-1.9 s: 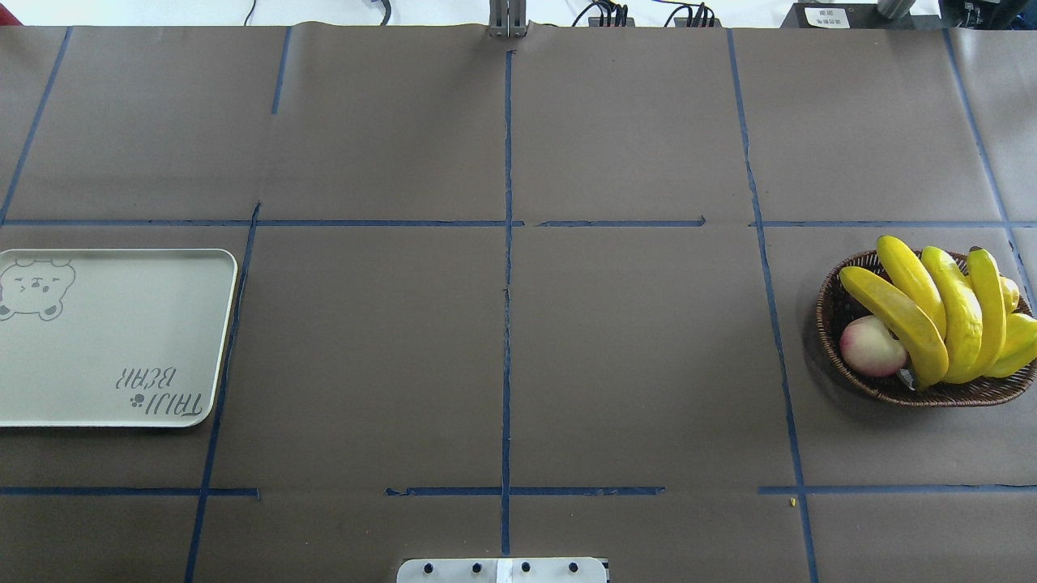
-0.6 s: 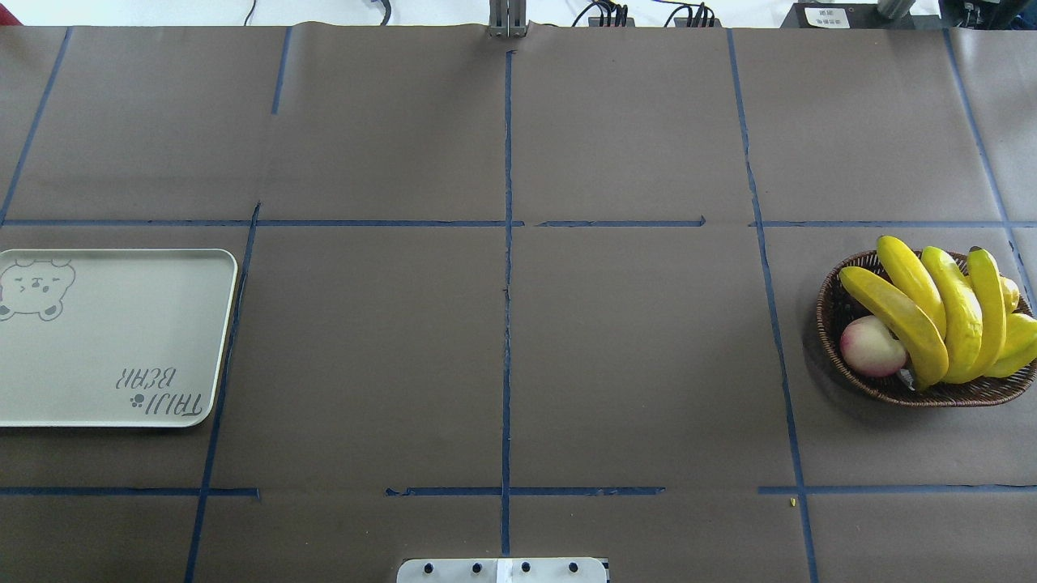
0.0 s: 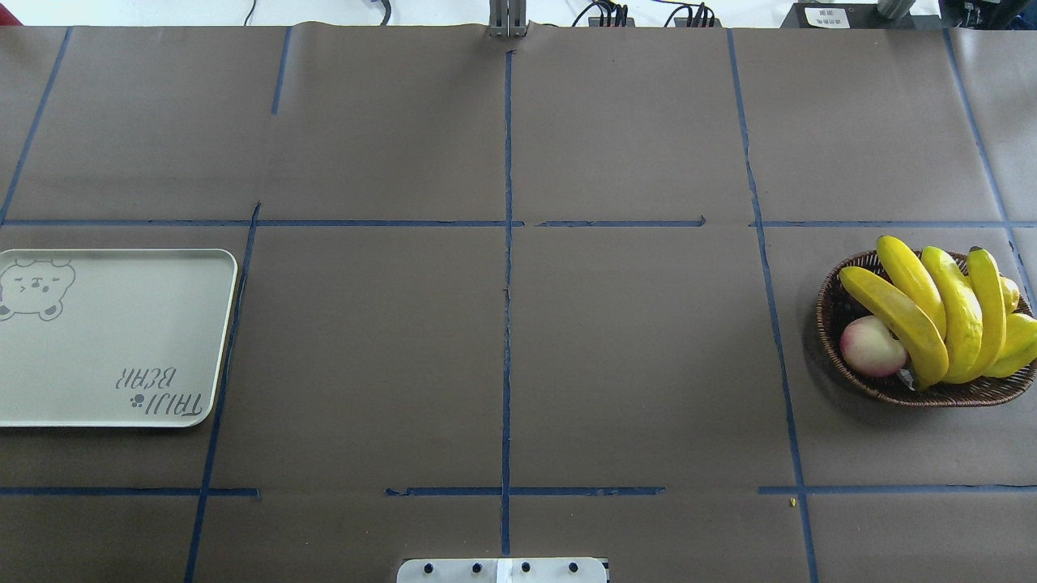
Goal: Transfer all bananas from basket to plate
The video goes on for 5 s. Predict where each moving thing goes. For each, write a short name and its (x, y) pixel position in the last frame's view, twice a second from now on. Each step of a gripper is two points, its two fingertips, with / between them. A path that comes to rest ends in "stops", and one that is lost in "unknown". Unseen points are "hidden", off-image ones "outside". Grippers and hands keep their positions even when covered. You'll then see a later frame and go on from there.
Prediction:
dark yellow banana: (901, 319) (901, 319) (901, 319) (901, 319) (901, 319) (901, 319) (901, 319) (901, 319) (902, 318) (913, 310) (856, 288)
robot's right gripper: outside outside (987, 243)/outside (910, 295)/(962, 274) (886, 309)/(935, 287) (884, 324)/(928, 302) (892, 328)/(928, 309) (897, 334)/(932, 315) (898, 334)/(925, 319) (909, 325)/(931, 313) (894, 270)/(916, 263)

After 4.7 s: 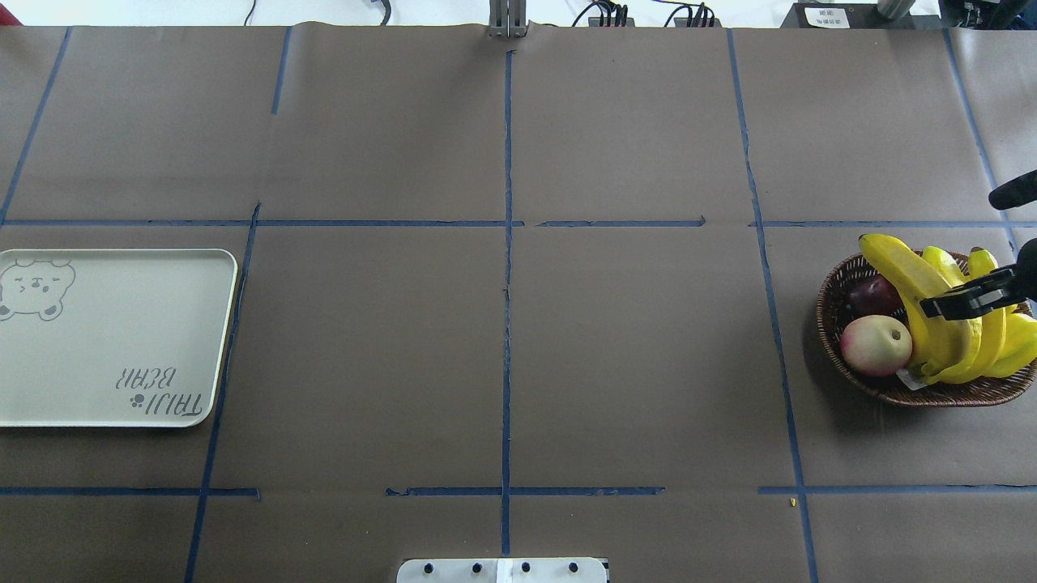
dark yellow banana: (925, 300) (793, 278) (661, 256) (554, 259) (523, 292) (512, 298) (512, 302) (511, 302) (492, 287) (336, 281) (133, 288)
robot's left gripper: outside outside (110, 164)/(161, 141) (324, 191)/(369, 148) (422, 216)/(469, 168) (472, 260)/(522, 216) (493, 291)/(542, 250) (513, 276)/(533, 260) (499, 254)/(517, 239) (365, 230)/(382, 217) (148, 258)/(167, 252)
robot's right gripper: (921, 307)/(943, 297) (812, 231)/(835, 230) (649, 217)/(674, 224) (545, 262)/(570, 270) (512, 300)/(537, 306) (504, 305)/(529, 311) (501, 304)/(527, 310) (503, 306)/(528, 312) (492, 305)/(552, 318) (509, 303)/(572, 317) (590, 279)/(655, 293)

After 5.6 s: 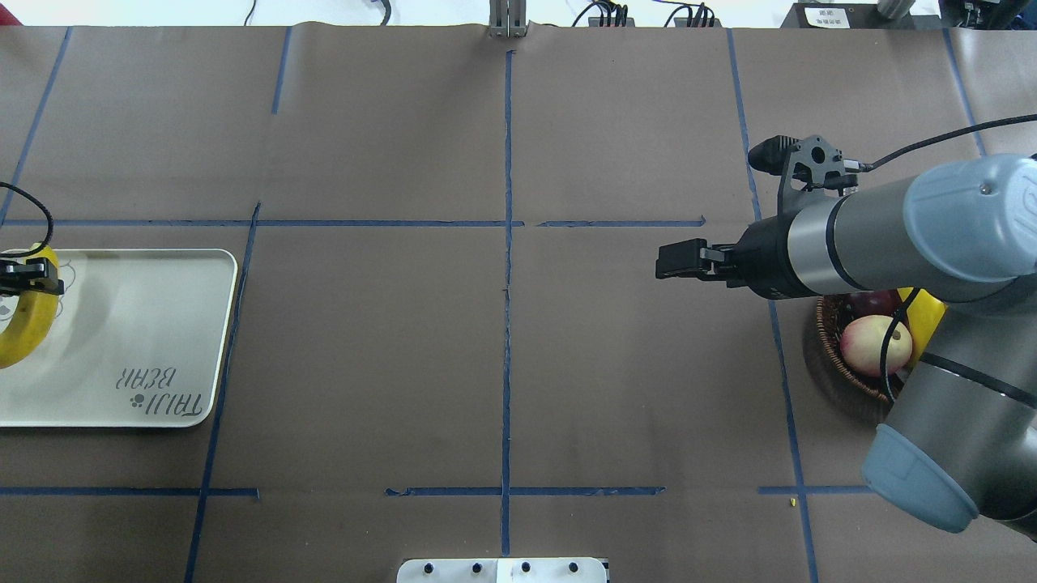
bright yellow banana: hidden (958, 313) (958, 313) (958, 313) (958, 313) (958, 313) (958, 313) (957, 313) (960, 298) (948, 262) (852, 216)
long curved yellow banana: hidden (985, 319) (985, 319) (985, 319) (985, 319) (985, 319) (985, 319) (986, 323) (982, 332) (977, 340) (977, 340)
robot's left gripper: (35, 291)/(56, 287) (27, 290)/(72, 284) (42, 267)/(95, 251) (81, 236)/(130, 211) (94, 226)/(143, 200) stops
robot's right gripper: (660, 270)/(724, 278) (711, 265)/(775, 271) (803, 296)/(868, 292) (888, 330)/(953, 323) (926, 333)/(990, 331) (941, 332)/(1003, 333) (939, 330)/(991, 332) (936, 328)/(977, 329) (946, 315)/(970, 316) (948, 275)/(973, 276) (852, 222)/(874, 224)

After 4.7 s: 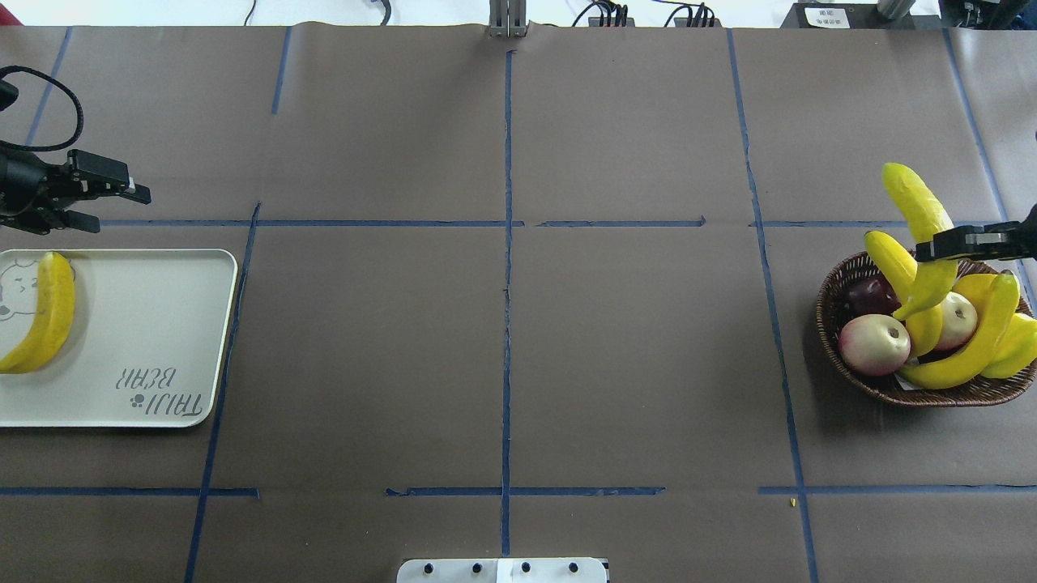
bright yellow banana: (928, 240) (784, 207) (654, 252) (525, 297) (465, 319) (464, 320) (468, 321) (460, 310) (417, 285) (222, 284) (87, 319)
robot's left gripper: (99, 224)/(147, 198) (110, 215)/(158, 188) (197, 195)/(241, 158) (311, 195)/(354, 143) (399, 240)/(445, 187) (449, 280)/(498, 232) (474, 280)/(500, 256) (477, 277)/(495, 260) (420, 240)/(437, 224) (238, 243)/(255, 233) (92, 286)/(112, 282)
robot's right gripper: (914, 251)/(938, 251) (763, 207)/(784, 212) (572, 256)/(595, 264) (467, 331)/(491, 336) (449, 341)/(473, 345) (448, 341)/(472, 345) (447, 339)/(471, 344) (433, 333)/(486, 344) (447, 317)/(512, 333) (568, 264)/(629, 286) (656, 242)/(719, 260)

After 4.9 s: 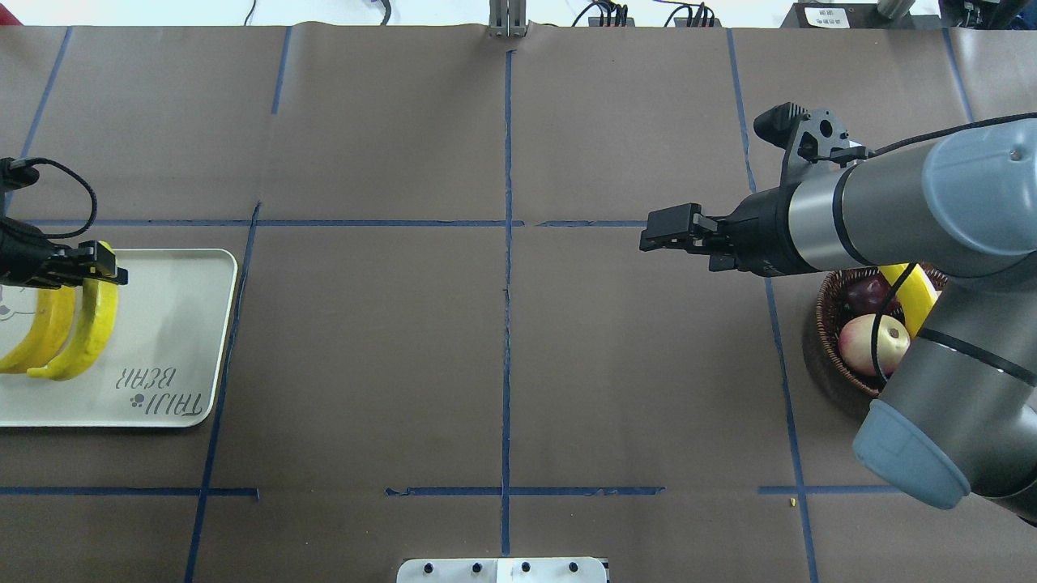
robot's left gripper: (110, 281)/(129, 276) (67, 290)/(106, 283) (74, 280)/(127, 269) (99, 253)/(149, 232) (119, 239)/(168, 214) (129, 232)/(177, 206) stops
robot's right gripper: (643, 243)/(706, 262) (700, 241)/(764, 252) (781, 263)/(845, 264) (896, 289)/(958, 293) (954, 310)/(1007, 330) (985, 331)/(1034, 357) (993, 337)/outside (976, 345)/(1026, 367) (972, 348)/(1014, 367) (967, 349)/(997, 362) (964, 349)/(989, 359)

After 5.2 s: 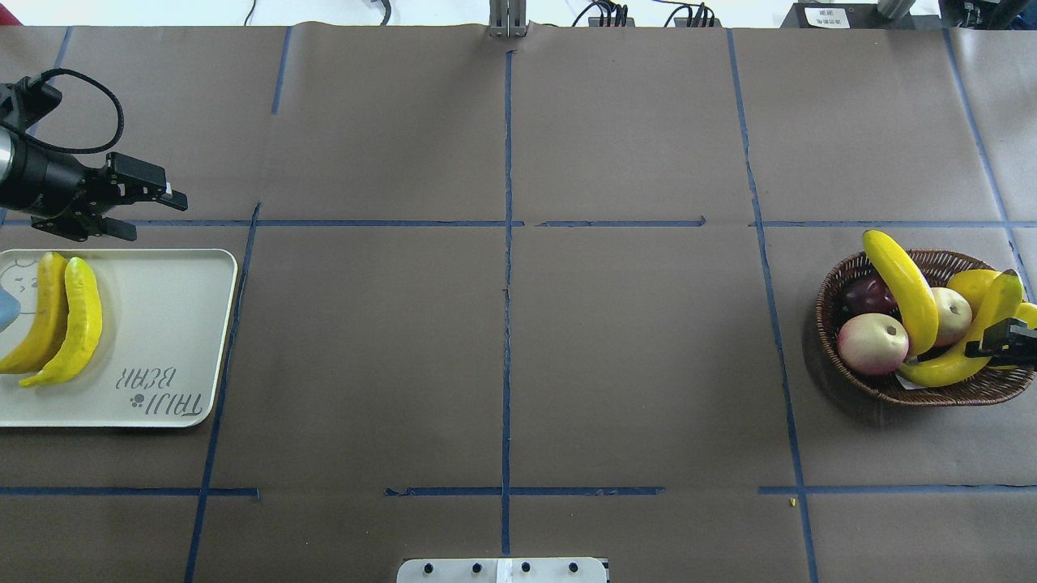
long curved yellow banana: (977, 338) (976, 336) (967, 311) (951, 271) (819, 243) (628, 265) (522, 294) (502, 301) stops
robot's left gripper: (136, 233)/(184, 205) (136, 233)/(185, 206) (137, 232)/(185, 205) (144, 227)/(192, 199) (210, 212)/(257, 181) (287, 206)/(335, 176) (345, 226)/(394, 200) (411, 245)/(461, 219) (469, 255)/(522, 228) (495, 268)/(549, 242) (502, 264)/(553, 239)
robot's right gripper: (965, 349)/(988, 358) (967, 347)/(984, 355) (981, 336)/(997, 343) (993, 296)/(1007, 304) (810, 251)/(826, 256) (609, 273)/(628, 275) (519, 311)/(539, 311) (503, 316)/(524, 315) stops

